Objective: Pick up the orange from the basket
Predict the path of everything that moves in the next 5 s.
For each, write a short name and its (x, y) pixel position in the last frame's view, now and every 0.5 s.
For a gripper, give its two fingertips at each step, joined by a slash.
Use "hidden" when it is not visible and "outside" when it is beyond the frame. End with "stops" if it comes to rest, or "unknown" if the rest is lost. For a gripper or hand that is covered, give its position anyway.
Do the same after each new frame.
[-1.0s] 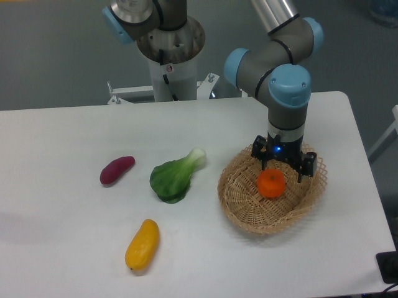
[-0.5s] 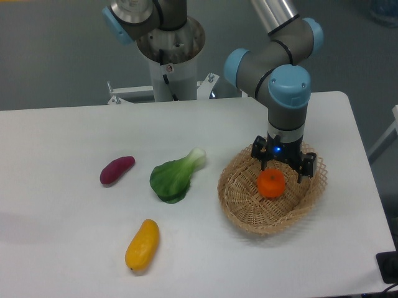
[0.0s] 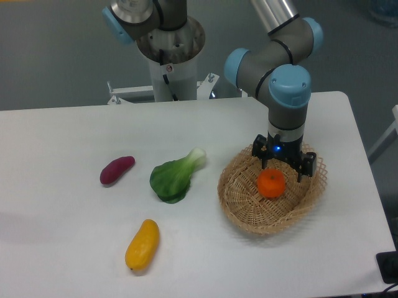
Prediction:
orange: (271, 183) (271, 183) (271, 183) (271, 183) (271, 183) (271, 183) (273, 184) (278, 186) (278, 188) (258, 180) (246, 177)
gripper: (299, 179)/(266, 167) (306, 175)/(275, 162) (298, 174)/(264, 167) (290, 183)/(257, 179) (288, 186)/(256, 182) (288, 187)/(256, 182) (285, 188)/(259, 184) (291, 189)/(265, 185) (299, 199)/(268, 194) (274, 188)/(240, 184) (261, 183)/(228, 178)

